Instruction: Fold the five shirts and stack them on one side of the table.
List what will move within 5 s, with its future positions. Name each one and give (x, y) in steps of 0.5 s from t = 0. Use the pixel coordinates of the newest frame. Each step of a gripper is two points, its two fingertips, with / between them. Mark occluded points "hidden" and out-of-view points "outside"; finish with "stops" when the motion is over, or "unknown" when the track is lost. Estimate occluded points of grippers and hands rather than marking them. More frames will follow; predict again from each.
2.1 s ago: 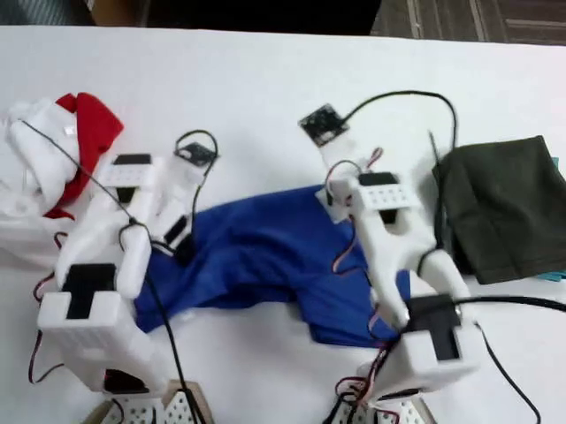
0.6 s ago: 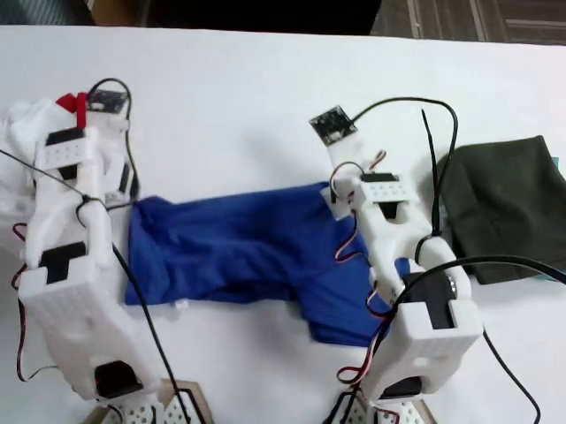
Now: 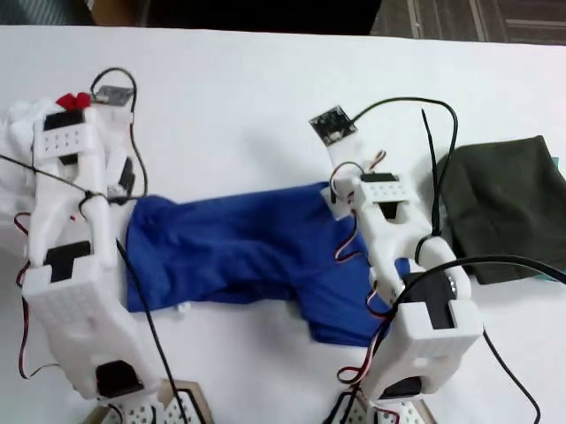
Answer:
blue shirt: (275, 254) (275, 254) (276, 254) (275, 253) (267, 245) (263, 240) stops
left gripper: (125, 203)/(106, 197) (147, 208)/(117, 198) (150, 207)/(131, 200) (148, 203)/(139, 198) (130, 190)/(123, 186) (117, 179)/(107, 174) (126, 180)/(114, 176) (132, 184)/(123, 180) (127, 186)/(120, 182) (113, 189)/(103, 185) (116, 189)/(93, 179)

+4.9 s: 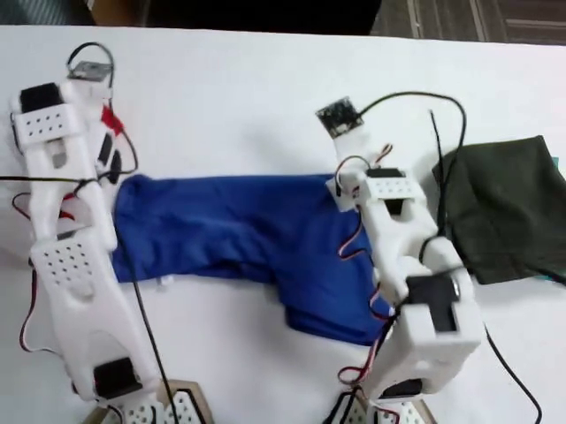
left gripper: (112, 184)/(92, 175) (131, 212)/(99, 194) (151, 269)/(117, 247) (118, 269)/(98, 254) (123, 245)/(97, 228) (128, 228)/(97, 209) (133, 238)/(106, 220) (138, 247)/(113, 229) stops
right gripper: (371, 195)/(379, 191) (352, 215)/(360, 208) (356, 275)/(363, 267) (401, 278)/(409, 272) (384, 237)/(392, 232) (374, 204)/(382, 199) (388, 200)/(396, 194) (394, 211)/(402, 203) (363, 283)/(371, 265) (345, 330)/(352, 305) (345, 332)/(353, 302)

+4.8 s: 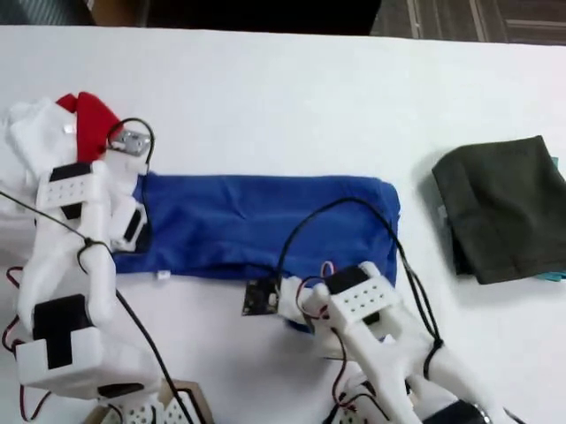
blue shirt: (265, 240) (265, 240) (265, 242) (262, 233) (260, 223) stops
left gripper: (138, 247)/(113, 230) (138, 247)/(113, 230) (138, 248)/(113, 230) (137, 251)/(117, 237) (135, 255)/(122, 246) (135, 255)/(122, 246) (135, 255)/(122, 246) (135, 255)/(122, 246) (135, 255)/(122, 246) (135, 255)/(122, 245) (135, 246)/(117, 235)
right gripper: (344, 337)/(352, 310) (347, 324)/(354, 291) (342, 290)/(346, 275) (348, 255)/(351, 244) (356, 219)/(359, 208) (359, 225)/(363, 213) (362, 230)/(367, 218) (363, 230)/(369, 218) (361, 221)/(368, 210) (357, 216)/(364, 206) (357, 216)/(365, 207)

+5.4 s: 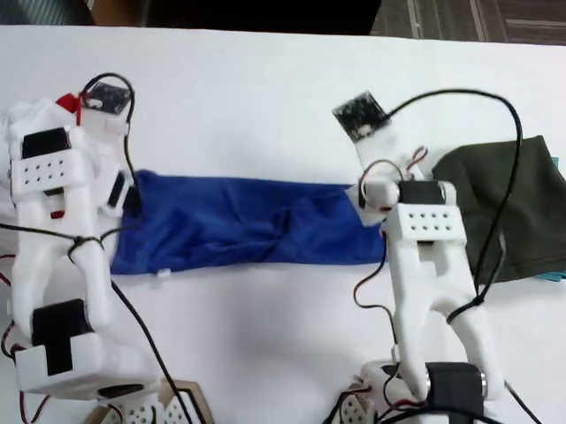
blue shirt: (260, 223) (260, 223) (259, 220) (259, 220) (259, 220) (259, 220) (250, 221) (253, 220) (266, 220) (282, 220) (289, 220)
left gripper: (134, 211)/(99, 194) (147, 230)/(106, 219) (147, 228)/(109, 221) (131, 209)/(100, 205) (138, 213)/(106, 206) (131, 213)/(119, 207) (114, 202)/(105, 196) (164, 173)/(155, 167) (231, 178)/(223, 171) (298, 192)/(291, 185) (323, 191)/(313, 182)
right gripper: (383, 208)/(394, 201) (380, 226)/(400, 214) (382, 227)/(395, 218) (382, 226)/(394, 218) (382, 226)/(394, 218) (382, 226)/(394, 218) (393, 222)/(419, 217) (427, 222)/(461, 224) (443, 222)/(478, 229) (453, 223)/(487, 233) (458, 224)/(492, 235)

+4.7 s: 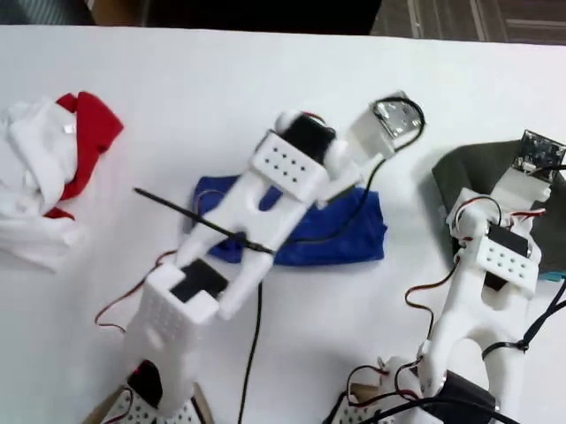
blue shirt: (288, 220) (289, 221) (291, 221) (291, 222) (291, 222) (291, 221) (293, 220) (296, 218) (299, 218) (307, 222) (306, 222)
left gripper: (325, 197)/(318, 190) (323, 188)/(310, 177) (321, 179)/(301, 164) (261, 174)/(235, 162) (163, 174)/(131, 166) (83, 176)/(45, 172) (75, 188)/(37, 186) (67, 200)/(29, 199) (62, 210)/(23, 209) (69, 207)/(29, 204) (71, 206)/(31, 202)
right gripper: (457, 223)/(491, 234) (459, 224)/(493, 236) (461, 225)/(495, 237) (412, 215)/(441, 219) (328, 198)/(351, 188) (261, 183)/(278, 162) (259, 178)/(273, 160) (257, 172)/(267, 159) (263, 173)/(271, 161) (302, 202)/(314, 182) (317, 201)/(332, 178)

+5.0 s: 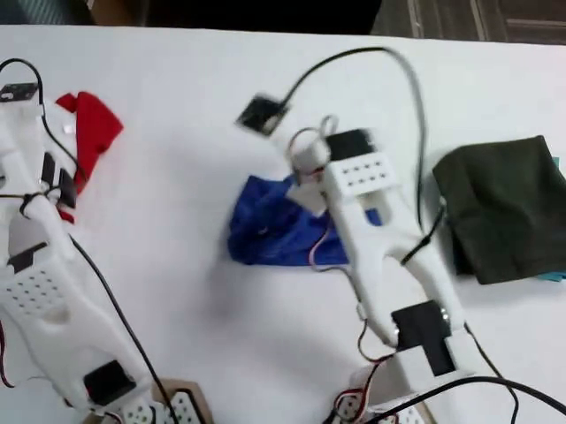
right gripper: (317, 201)/(332, 178) (318, 196)/(331, 178) (320, 191)/(329, 178) (320, 188)/(331, 176) (320, 186)/(333, 171) (312, 185)/(321, 176) (323, 187)/(331, 178) (360, 207)/(368, 198) (370, 230)/(378, 222) (367, 235)/(377, 225) (360, 239)/(372, 226)

